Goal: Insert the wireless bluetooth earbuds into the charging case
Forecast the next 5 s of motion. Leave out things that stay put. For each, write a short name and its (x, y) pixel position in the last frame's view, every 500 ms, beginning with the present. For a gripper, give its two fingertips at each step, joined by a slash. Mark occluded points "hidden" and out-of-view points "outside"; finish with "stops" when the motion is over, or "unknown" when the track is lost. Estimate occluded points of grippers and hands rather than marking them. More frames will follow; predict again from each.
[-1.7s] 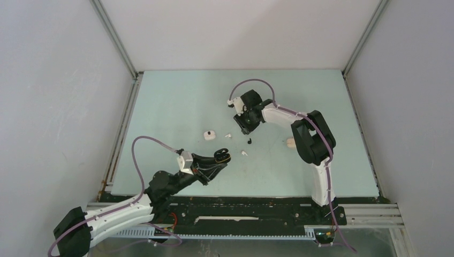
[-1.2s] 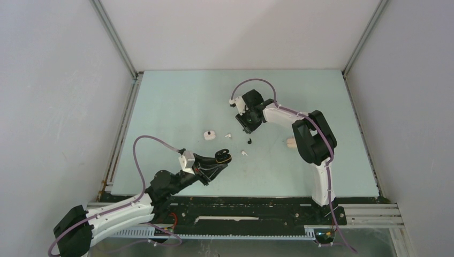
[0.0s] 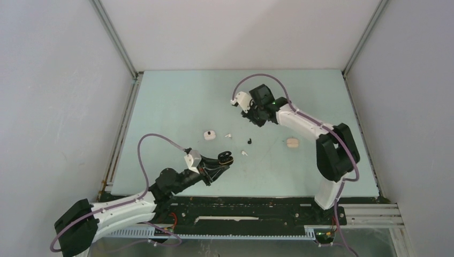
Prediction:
black charging case: (226, 158) (230, 151) (234, 144) (235, 144) (234, 143) (234, 143) (235, 144) (235, 145) stops
black earbud: (244, 115) (253, 119) (262, 123) (253, 128) (245, 135) (243, 139) (243, 140) (243, 140) (244, 140) (244, 143) (244, 145)
robot's left gripper: (227, 162)/(229, 165) (234, 158)/(236, 160) (236, 148)/(238, 150) (237, 147)/(239, 150) (236, 146)/(238, 148) (235, 145)/(237, 148) (236, 147)/(238, 150) stops
robot's right gripper: (255, 122)/(256, 120) (267, 101)/(267, 98) (266, 121)/(265, 119) (254, 127)/(253, 126) (248, 134)/(247, 134) (245, 139)/(243, 138) (246, 140)/(244, 139) (246, 139)/(244, 139) (245, 139)/(244, 139) (246, 143)/(246, 142) (246, 145)/(245, 144)

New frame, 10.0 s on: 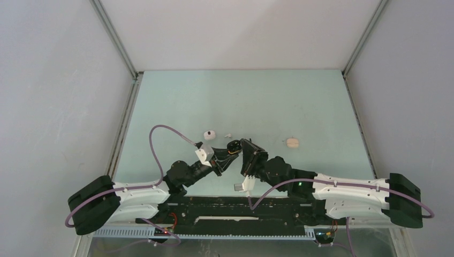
black charging case: (234, 147) (234, 146) (234, 146) (236, 149) (240, 154) (244, 159) stops
black earbud: (238, 144) (237, 145) (237, 145) (239, 149) (243, 154) (247, 159) stops
robot's left gripper: (236, 150)/(238, 153) (236, 149)/(237, 152) (235, 149)/(237, 152) (236, 149)/(238, 152) (241, 157)/(243, 160) (245, 163)/(246, 166) stops
robot's right gripper: (243, 141)/(241, 140) (242, 142)/(241, 142) (241, 144)/(239, 144) (244, 153)/(233, 151) (269, 133)/(268, 122) (269, 151)/(268, 146) (254, 159)/(252, 153) (256, 160)/(254, 153) (252, 161)/(251, 157) stops

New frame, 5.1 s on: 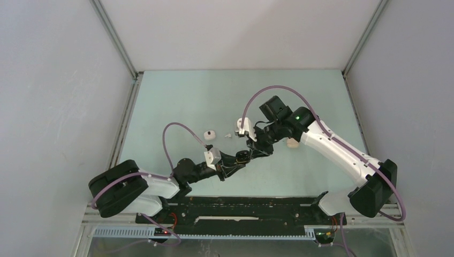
robot's right gripper: (250, 157)/(250, 154) (249, 154)/(249, 148) (250, 150)/(251, 141) (254, 151)/(253, 145) (246, 159)/(245, 152) stops

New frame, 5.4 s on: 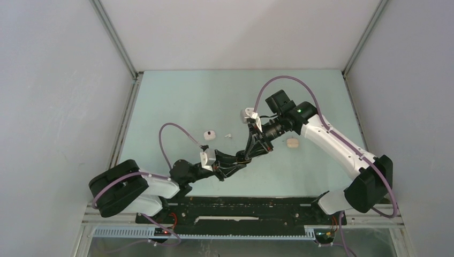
black charging case: (243, 157) (243, 158) (241, 156) (242, 157) (243, 158) (243, 158) (237, 152) (229, 150) (224, 149) stops
black earbud: (246, 158) (245, 159) (244, 158) (245, 158) (246, 159) (245, 159) (239, 153) (232, 151) (227, 150) stops
robot's left gripper: (245, 160)/(246, 163) (244, 160)/(245, 164) (244, 160)/(245, 163) (244, 161)/(245, 164) (245, 161)/(246, 165) (245, 162)/(246, 165) (239, 155)/(240, 158) (225, 148)/(226, 151) (227, 153)/(229, 155) stops
robot's right gripper: (245, 157)/(244, 155) (245, 158)/(244, 155) (246, 159)/(244, 153) (256, 152)/(254, 143) (250, 160)/(250, 143) (247, 160)/(248, 144) (254, 152)/(256, 138) (250, 149)/(255, 141) (242, 137)/(251, 127) (250, 141)/(259, 132) (258, 137)/(265, 131)

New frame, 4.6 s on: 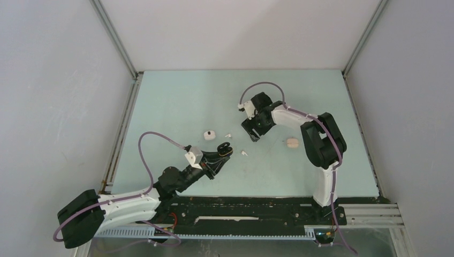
robot's right gripper: (254, 140)/(263, 131) (257, 135)/(264, 130) (257, 134)/(262, 132) (255, 136)/(258, 134) (254, 137)/(257, 135) (254, 138)/(257, 135) (257, 138)/(259, 135) (256, 139)/(258, 136) stops

